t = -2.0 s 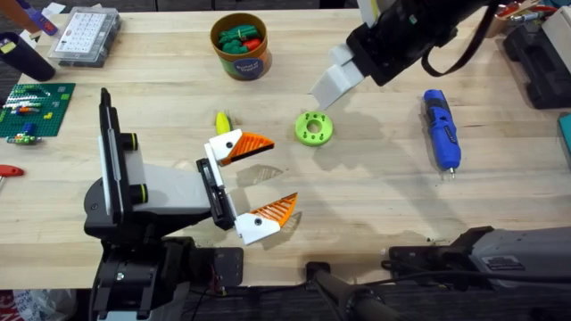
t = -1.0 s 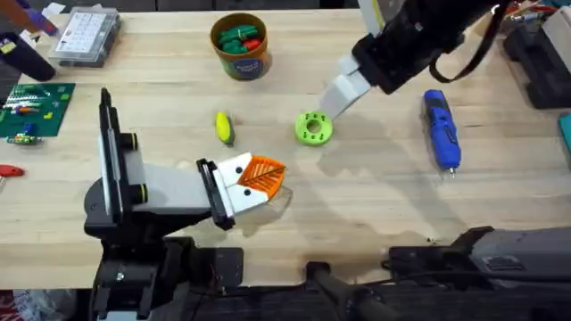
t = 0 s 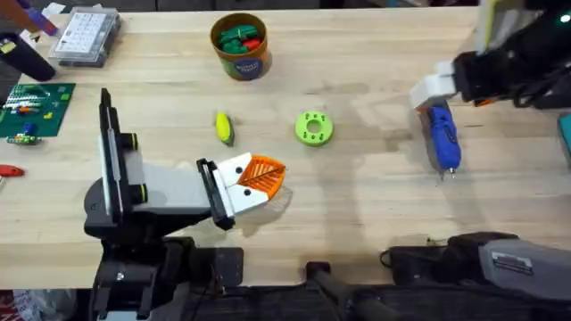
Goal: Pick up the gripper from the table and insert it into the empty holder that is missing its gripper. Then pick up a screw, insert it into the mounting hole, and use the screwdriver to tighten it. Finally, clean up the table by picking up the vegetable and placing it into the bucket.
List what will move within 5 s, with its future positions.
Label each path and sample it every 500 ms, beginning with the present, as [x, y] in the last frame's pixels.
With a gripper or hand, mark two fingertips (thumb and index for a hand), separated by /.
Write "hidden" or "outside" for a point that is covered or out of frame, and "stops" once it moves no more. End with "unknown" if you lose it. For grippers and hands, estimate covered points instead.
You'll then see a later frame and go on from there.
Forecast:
blue electric screwdriver: [442, 131] [442, 131] [442, 131] [442, 131] [443, 130] [440, 130] [439, 65] [414, 4] hidden hidden [311, 6]
right gripper: [418, 111]/[475, 105] [426, 115]/[477, 113] [426, 118]/[471, 119] [416, 120]/[455, 122] [426, 120]/[455, 121] [424, 120]/[452, 121] [426, 52]/[455, 54] outside outside outside outside

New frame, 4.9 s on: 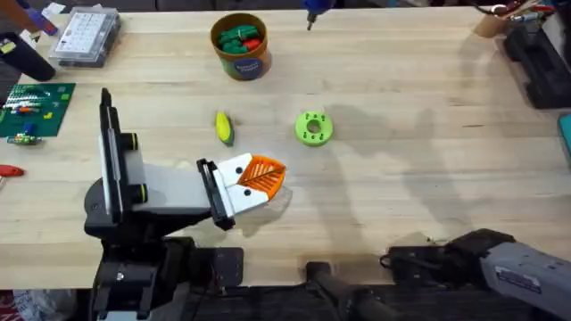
blue electric screwdriver: [318, 4] [282, 14] [247, 31] [241, 37] [227, 43] [221, 50] [215, 57] [210, 61] [205, 64] [200, 68] [197, 74]
right gripper: outside outside outside outside outside outside [178, 36]/[185, 16] [177, 50]/[183, 29] [176, 69]/[182, 46] [175, 87]/[180, 62] [177, 94]/[182, 70]

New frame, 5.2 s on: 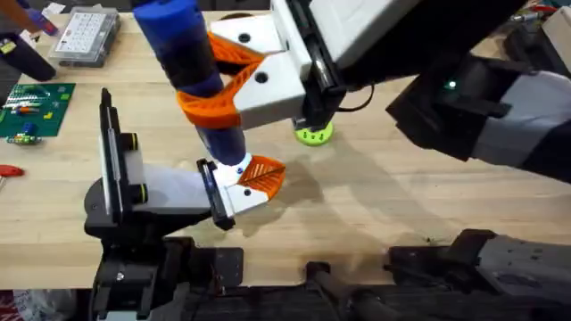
blue electric screwdriver: [196, 77] [196, 78] [198, 84] [200, 89] [200, 90] [200, 91] [200, 92] [201, 79] [218, 50] [290, 41] [362, 33]
right gripper: [178, 97]/[183, 73] [178, 99]/[184, 75] [181, 105]/[186, 81] [184, 111]/[189, 87] [184, 112]/[189, 88] [184, 113]/[189, 89] [183, 114]/[188, 90] [181, 96]/[186, 73] [191, 56]/[197, 34] [260, 42]/[269, 24] [330, 28]/[342, 13]

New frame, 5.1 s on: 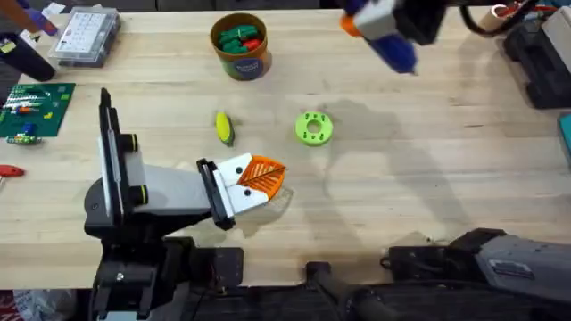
blue electric screwdriver: [377, 31] [385, 66] [385, 95] stops
left gripper: [285, 166]/[285, 169] [284, 164]/[285, 167] [283, 162]/[284, 165] [277, 151]/[286, 167] [269, 138]/[290, 170] [261, 126]/[292, 171] [259, 120]/[291, 165] [258, 120]/[291, 164] [250, 116]/[285, 155] [231, 105]/[272, 134] [213, 98]/[258, 120]
right gripper: [344, 25]/[356, 11] [363, 75]/[371, 55] [367, 106]/[371, 85] [365, 101]/[371, 79] [362, 95]/[371, 73] [361, 90]/[372, 67] [363, 88]/[375, 66] [363, 89]/[375, 67] [370, 87]/[396, 58] [388, 83]/[443, 41] [401, 89]/[464, 57]
human hand: outside outside outside outside outside outside outside outside outside [365, 148]/[376, 134] [374, 104]/[393, 82]

